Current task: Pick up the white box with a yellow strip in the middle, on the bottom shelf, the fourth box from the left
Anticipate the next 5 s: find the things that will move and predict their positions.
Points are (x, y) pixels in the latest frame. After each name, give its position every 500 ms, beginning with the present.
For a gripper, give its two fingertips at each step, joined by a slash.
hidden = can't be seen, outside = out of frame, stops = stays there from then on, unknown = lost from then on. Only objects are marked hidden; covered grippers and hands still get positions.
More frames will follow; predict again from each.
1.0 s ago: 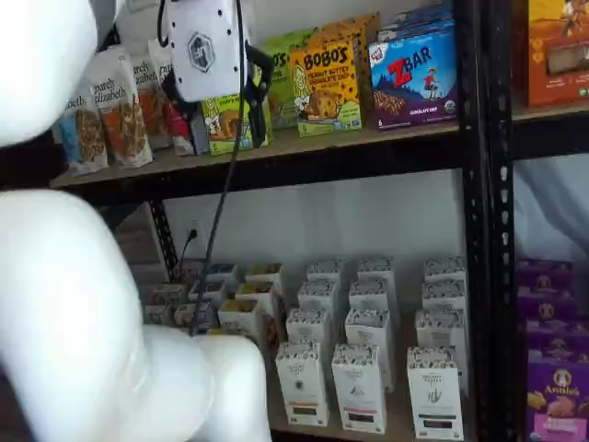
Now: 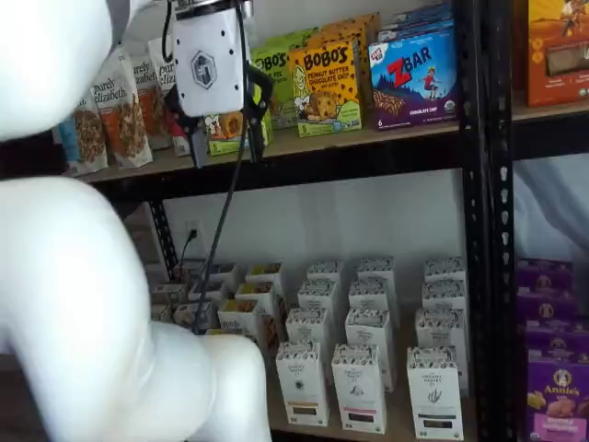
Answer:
gripper: (202, 153)/(255, 149) (208, 171)/(258, 165) (212, 200)/(260, 196) (215, 230)/(261, 227) (218, 253)/(261, 249) (221, 269)/(262, 266) (229, 279)/(267, 275) (240, 292)/(278, 289) (248, 302)/(284, 299) (255, 306)/(289, 304) (265, 312)/(298, 310)

